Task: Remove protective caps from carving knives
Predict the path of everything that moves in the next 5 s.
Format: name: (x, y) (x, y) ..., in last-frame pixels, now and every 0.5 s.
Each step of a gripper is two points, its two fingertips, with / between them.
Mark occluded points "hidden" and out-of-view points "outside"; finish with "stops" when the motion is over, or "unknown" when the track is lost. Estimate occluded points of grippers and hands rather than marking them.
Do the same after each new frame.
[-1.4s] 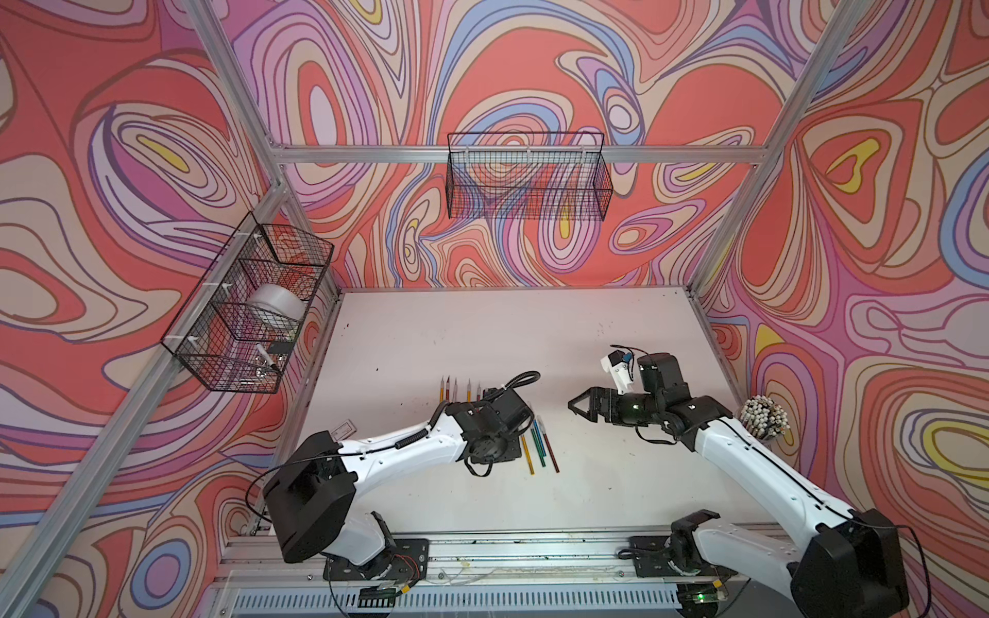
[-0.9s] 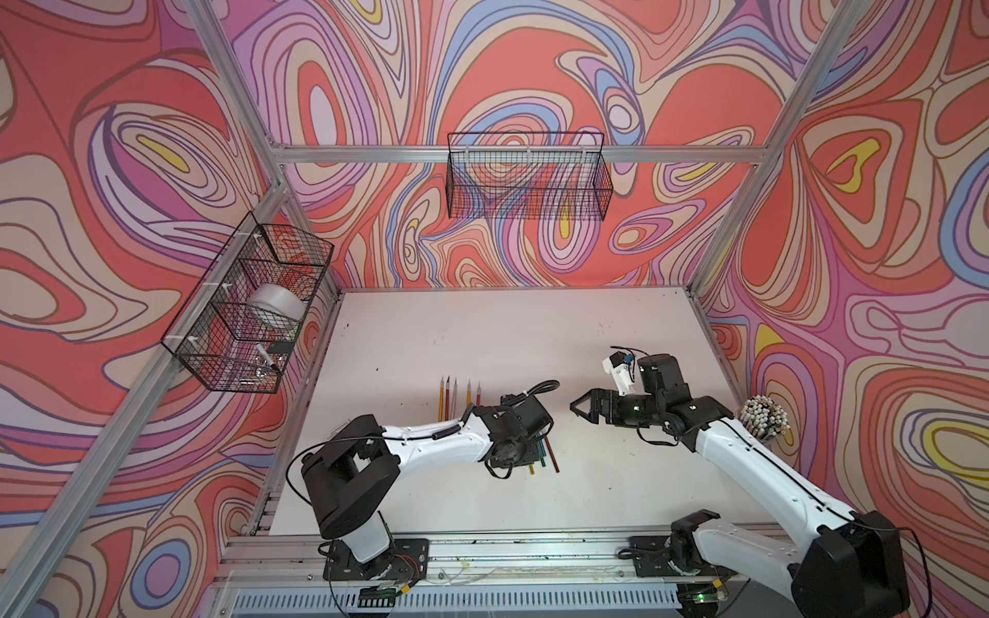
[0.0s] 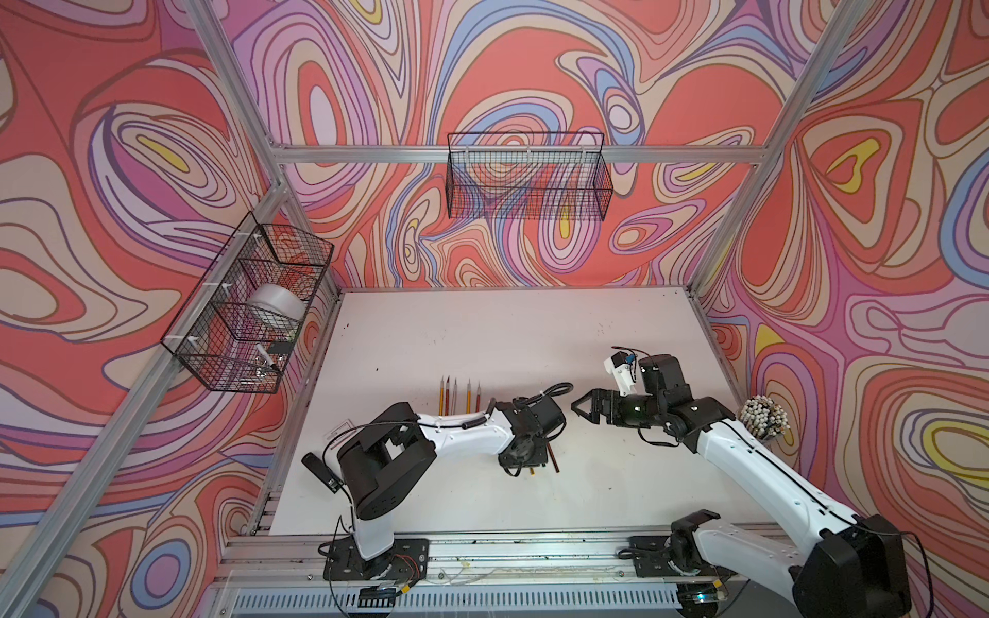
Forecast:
yellow carving knife: (525, 448) (524, 448) (523, 448) (522, 448) (521, 448) (527, 443) (541, 441) (547, 440) stops
robot's left gripper: (525, 460)/(532, 459) (521, 459)/(526, 460) (520, 460)/(525, 460) (521, 460)/(522, 460) (520, 459)/(521, 459) (528, 453)/(529, 453) (544, 449)/(545, 449) stops
robot's right gripper: (573, 406)/(600, 411) (573, 407)/(600, 411) (573, 407)/(600, 412) (573, 407)/(600, 412) (573, 404)/(598, 410) (570, 398)/(588, 407) (550, 407)/(563, 413) (549, 400)/(557, 404) stops

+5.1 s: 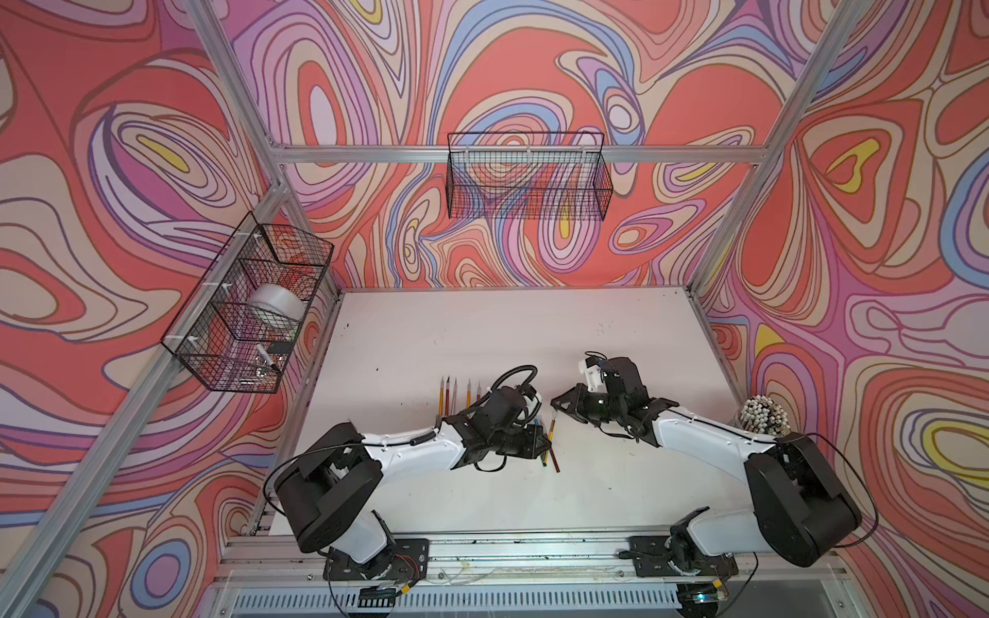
yellow carving knife: (550, 440) (552, 441) (555, 441) (555, 441) (547, 436) (544, 433) (543, 432) (542, 431) (542, 431) (534, 428) (519, 423)
robot's left gripper: (549, 447)/(550, 447) (554, 443)/(555, 443) (557, 459)/(558, 459) (553, 453)/(554, 453) (546, 440)/(547, 441) (541, 439)/(542, 439) (540, 439)/(541, 440) (540, 439)/(540, 439) (540, 439)/(540, 439) (539, 441)/(539, 441) (520, 434)/(521, 434)
robot's right gripper: (553, 402)/(556, 404) (558, 397)/(561, 399) (568, 375)/(572, 377) (581, 390)/(586, 392) (587, 397)/(592, 397) stops

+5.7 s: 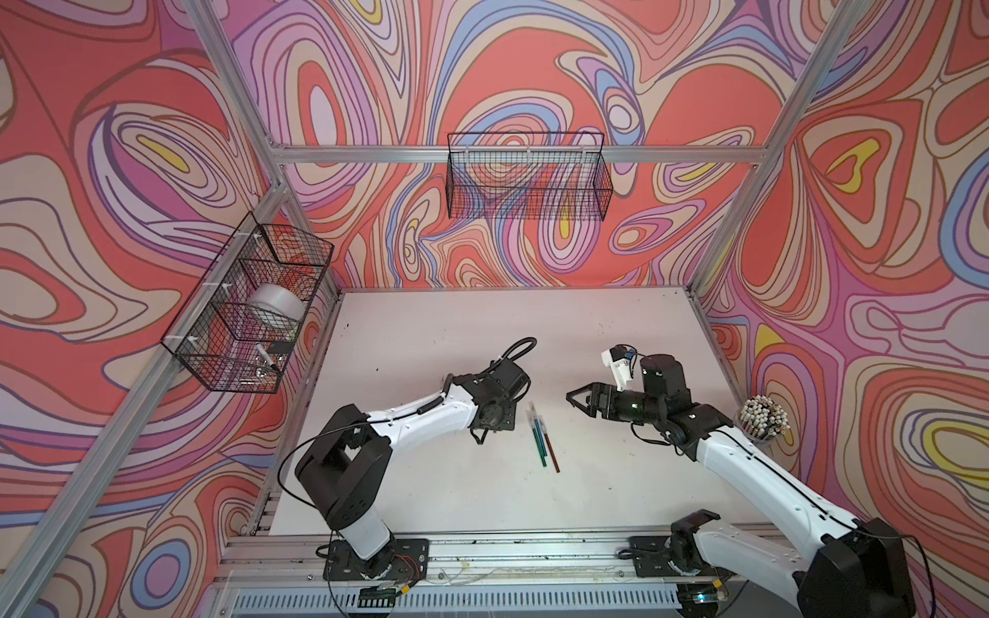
robot's left gripper: (497, 418)/(498, 418) (488, 417)/(489, 417) (486, 413)/(487, 413) (485, 416)/(486, 416) (484, 416)/(485, 416) (482, 416)/(485, 416) (483, 412)/(488, 412) (479, 420)/(483, 420) (504, 448)/(511, 447) (532, 447)/(533, 447) (537, 444)/(540, 444)
robot's right gripper: (568, 396)/(586, 400) (566, 396)/(588, 405) (563, 396)/(585, 405) (565, 396)/(587, 403) (568, 393)/(590, 399) (567, 394)/(590, 401) (567, 395)/(590, 402) (570, 402)/(596, 409) (578, 411)/(607, 416) stops

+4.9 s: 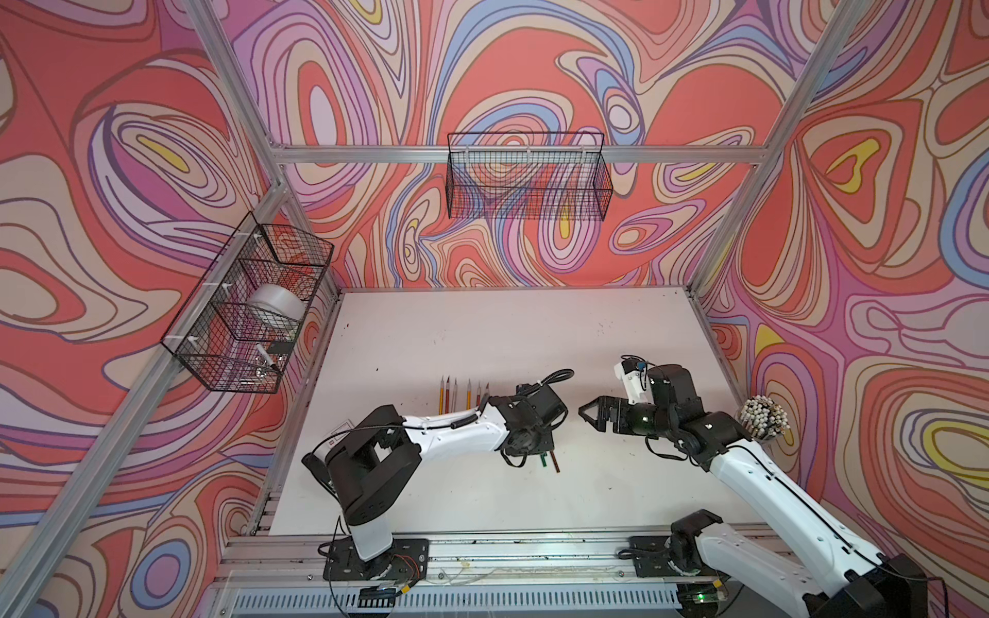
robot's left gripper: (537, 444)/(540, 444) (536, 446)/(542, 445) (537, 448)/(542, 447) (535, 450)/(540, 450) (522, 451)/(526, 451) (511, 451)/(513, 451) (521, 448)/(522, 448) (542, 443)/(543, 444) stops
robot's right gripper: (580, 411)/(609, 415) (580, 411)/(610, 415) (580, 411)/(610, 415) (580, 411)/(610, 415) (580, 412)/(609, 415) (578, 411)/(608, 416) (572, 399)/(595, 410) (564, 395)/(576, 404) (553, 399)/(562, 406) stops

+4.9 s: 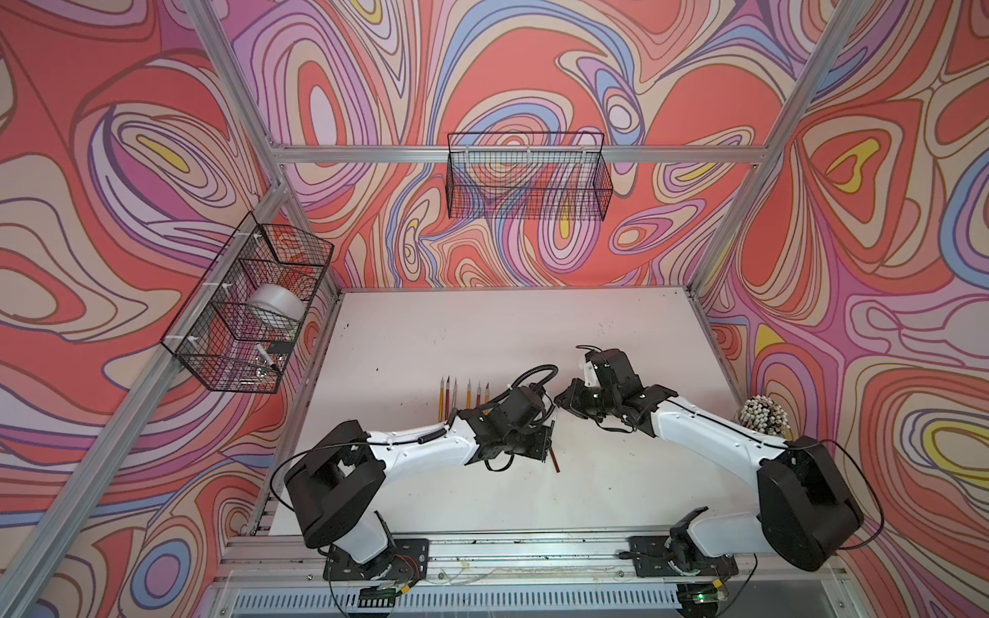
dark green carving knife: (549, 436) (549, 436) (549, 436) (549, 436) (549, 434) (549, 431) (550, 434) (541, 428) (532, 422) stops
robot's left gripper: (549, 444)/(549, 444) (545, 444)/(553, 446) (550, 446)/(551, 447) (550, 446)/(552, 447) (551, 446)/(552, 446) (551, 438)/(552, 438) (552, 448)/(554, 448) (541, 441)/(542, 442) (532, 435)/(534, 436) stops
robot's right gripper: (555, 400)/(558, 402) (554, 400)/(556, 402) (551, 399)/(556, 402) (548, 399)/(554, 402) (551, 399)/(553, 400) (551, 389)/(553, 391) (563, 357)/(566, 358) (575, 381)/(578, 382) (580, 398)/(583, 398) stops

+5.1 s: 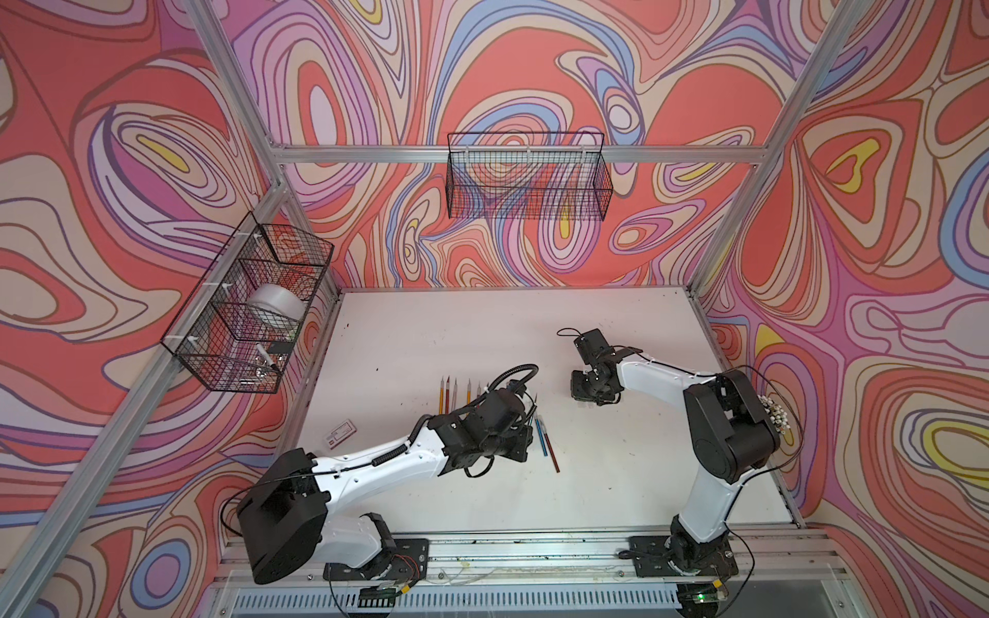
dark green carving knife: (529, 422) (529, 422) (529, 422) (530, 423) (533, 425) (537, 426) (552, 420) (567, 417) stops
robot's left gripper: (529, 439)/(531, 439) (529, 439)/(531, 440) (529, 440)/(531, 440) (530, 441)/(531, 441) (532, 442)/(533, 443) (533, 441)/(534, 442) (554, 433)/(555, 433) (571, 432)/(572, 433) stops

